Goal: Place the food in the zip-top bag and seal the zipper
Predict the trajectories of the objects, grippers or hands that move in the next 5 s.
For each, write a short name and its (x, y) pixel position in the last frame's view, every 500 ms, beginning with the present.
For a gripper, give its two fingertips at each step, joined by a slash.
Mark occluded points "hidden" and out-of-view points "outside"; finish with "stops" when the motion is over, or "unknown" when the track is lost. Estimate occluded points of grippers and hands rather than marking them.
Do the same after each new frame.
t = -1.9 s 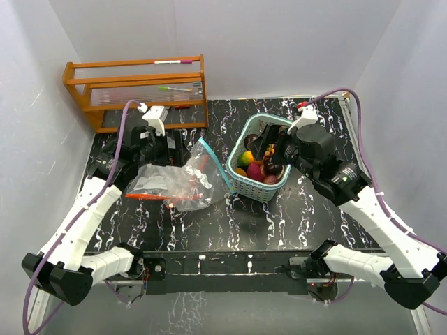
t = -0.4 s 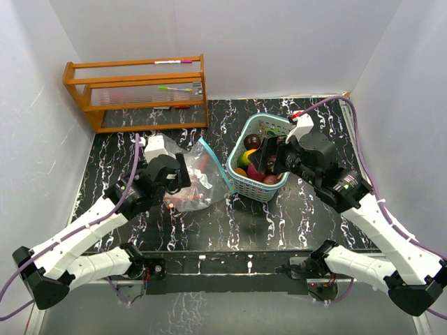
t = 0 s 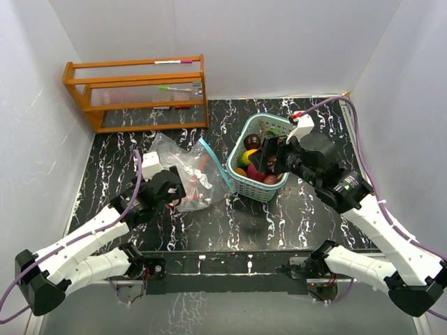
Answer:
clear bag with blue zipper: (189, 174) (189, 174) (186, 175) (172, 155) (175, 149) (182, 154) (188, 157) (192, 159) (197, 157) (205, 145) (201, 143)
clear bag with orange zipper: (166, 181) (166, 181) (164, 180) (168, 190) (165, 193) (165, 193) (165, 193) (165, 193) (165, 193) (166, 190) (166, 188)
robot's left gripper: (154, 191)/(178, 184) (163, 187)/(183, 180) (170, 182)/(171, 182) (153, 158)/(154, 158) (152, 153)/(152, 153) (159, 161)/(159, 161) (158, 162)/(159, 162) (163, 164)/(164, 164) (168, 162)/(168, 162) (149, 163)/(171, 165) (171, 166)/(192, 170)
robot's right gripper: (249, 156)/(274, 152) (250, 159)/(274, 156) (252, 160)/(276, 157) (249, 171)/(270, 165) (245, 173)/(261, 156) (247, 164)/(261, 140) (238, 161)/(250, 138) (227, 158)/(236, 137) (230, 153)/(230, 151) (243, 140)/(244, 139) (222, 136)/(224, 136)

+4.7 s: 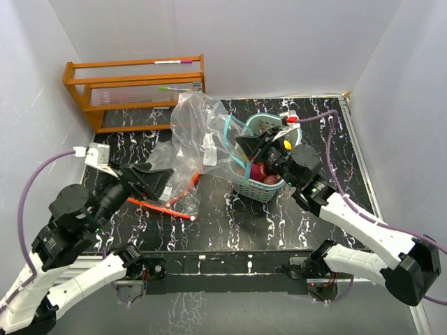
clear bag with blue zipper: (207, 137) (195, 147) (184, 153) (183, 149) (181, 144) stops
robot's left gripper: (152, 163)/(173, 168) (181, 161)/(201, 163) (180, 157)/(197, 155) (184, 160)/(185, 160) (168, 151)/(169, 151) (165, 153)/(166, 153) (158, 138)/(159, 138) (176, 146)/(177, 146) stops
robot's right gripper: (237, 137)/(238, 137) (205, 148)/(206, 147) (201, 153)/(202, 152) (206, 148)/(208, 147) (219, 136)/(221, 136) (197, 161)/(223, 150) (234, 147)/(264, 144) (249, 139)/(275, 143) (243, 151)/(267, 153) (247, 154)/(259, 155) (250, 146)/(264, 147)

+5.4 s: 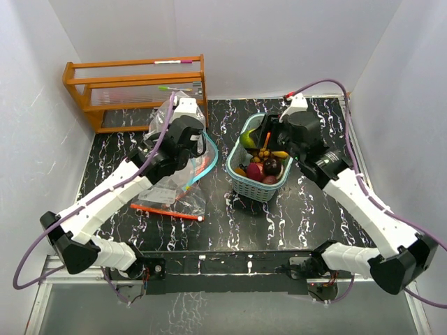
clear bag with blue zipper: (183, 141) (195, 139) (205, 134) (210, 124) (211, 134) (213, 154) (217, 168) (213, 169) (209, 170) stops
green and orange mango: (254, 139) (242, 140) (230, 141) (224, 136) (222, 129) (215, 144) (210, 169) (205, 170) (200, 172) stops
robot's left gripper: (188, 141)/(188, 141) (204, 134)/(205, 134) (210, 132)/(211, 132) (218, 128)/(219, 127) (217, 142)/(218, 142) (204, 150)/(205, 149) (202, 160)/(203, 159) (200, 159)/(201, 159) (194, 161)/(195, 161) (191, 162)/(191, 162) (191, 164)/(192, 164)
robot's right gripper: (253, 133)/(268, 134) (241, 137)/(254, 135) (230, 137)/(242, 136) (215, 139)/(228, 139) (223, 118)/(238, 120) (213, 140)/(230, 137) (210, 153)/(234, 144) (209, 156)/(228, 141) (248, 122)/(277, 124) (267, 135)/(293, 138) (267, 150)/(292, 151)

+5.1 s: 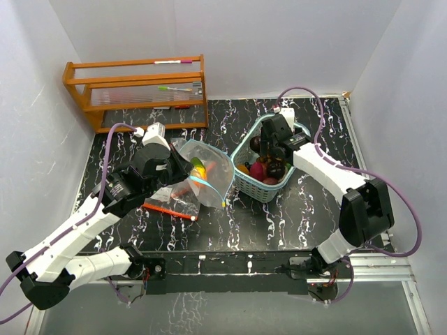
clear bag with blue zipper: (207, 172) (209, 172) (214, 173) (217, 174) (217, 176) stops
green and orange mango: (198, 172) (200, 172) (205, 175) (208, 178) (207, 180) (206, 179) stops
round yellow fruit: hidden hidden (245, 140) (228, 152) (224, 172) (219, 180) (210, 183) (206, 184) stops
magenta sweet potato: (257, 172) (257, 170) (257, 170) (257, 170) (257, 170) (257, 170) (257, 170) (257, 167) (258, 160) (257, 155) (244, 165)
robot's left gripper: (191, 164)/(192, 164) (193, 164)/(194, 164) (200, 164)/(201, 164) (205, 164)/(205, 164) (203, 164)/(204, 164) (203, 165)/(204, 165) (201, 166)/(202, 165) (199, 166)/(200, 166) (198, 166)/(199, 166) (198, 166)/(199, 166) (202, 166)/(203, 166)
robot's right gripper: (269, 151)/(291, 152) (274, 142)/(292, 143) (248, 137)/(260, 130) (217, 167)/(224, 157) (212, 166)/(228, 157) (218, 158)/(236, 148) (246, 145)/(271, 147) (246, 170)/(269, 171) (251, 171)/(262, 171) (256, 138)/(268, 139) (240, 133)/(249, 128)

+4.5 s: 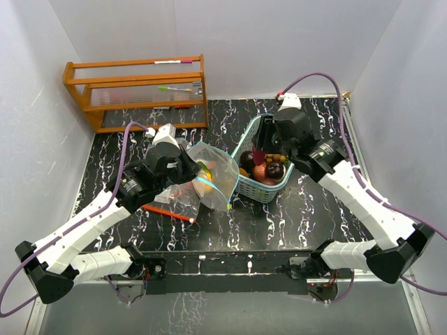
light blue plastic basket: (266, 158) (266, 158) (266, 158) (266, 158) (266, 158) (266, 158) (271, 161) (272, 163) (272, 163) stops
round yellow fruit: (204, 184) (205, 187) (205, 189) (206, 191) (207, 193) (207, 195) (206, 198) stops
magenta sweet potato: (258, 154) (245, 164) (232, 174) (221, 183) (220, 183) (218, 184) (215, 184) stops
red apple: (261, 172) (261, 172) (261, 172) (261, 172) (261, 172) (261, 172) (263, 179) (264, 181) (264, 181) stops
robot's right gripper: (255, 139)/(267, 140) (242, 132)/(252, 129) (220, 152)/(227, 147) (215, 153)/(229, 144) (249, 140)/(276, 142) (256, 161)/(282, 162) (261, 170)/(286, 169) (267, 168)/(277, 167) (259, 149)/(277, 149) (254, 169)/(276, 167) (253, 178)/(274, 176)

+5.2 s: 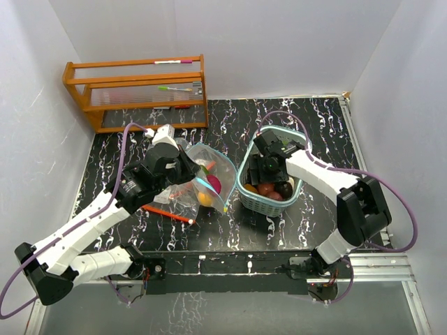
clear bag with blue zipper: (212, 178) (210, 179) (209, 179) (214, 178) (218, 178) (216, 178) (214, 179) (212, 177) (209, 174) (205, 172) (204, 172)
green and orange mango: (203, 178) (202, 178) (201, 178) (203, 184) (203, 185) (200, 187) (196, 189) (196, 187) (195, 183) (193, 180) (191, 180)
round yellow fruit: (205, 198) (204, 199) (204, 200) (206, 201) (207, 200) (209, 200) (212, 200) (207, 199) (202, 197) (199, 195) (197, 195)
magenta sweet potato: (213, 184) (212, 185) (212, 186) (214, 188) (214, 187) (212, 183) (210, 179) (208, 175) (207, 170) (202, 167) (199, 167)
red apple: (265, 188) (266, 182) (269, 177) (269, 166) (242, 160) (233, 168) (223, 176) (219, 179) (215, 180) (211, 178) (209, 178)
robot's left gripper: (198, 166)/(198, 166) (196, 167)/(197, 167) (196, 167)/(196, 167) (207, 168)/(208, 168) (210, 167)/(211, 166) (211, 162)/(212, 162) (208, 162)/(209, 162) (208, 163)/(209, 163) (197, 161)/(198, 161) (194, 160)/(195, 159) (191, 160)/(191, 160)
robot's right gripper: (255, 185)/(274, 183) (258, 185)/(272, 184) (258, 169)/(273, 168) (255, 154)/(270, 153) (223, 150)/(234, 147) (212, 159)/(224, 156) (215, 151)/(235, 149) (235, 146)/(260, 146) (255, 179)/(282, 182) (254, 190)/(281, 193) (260, 196)/(271, 197)

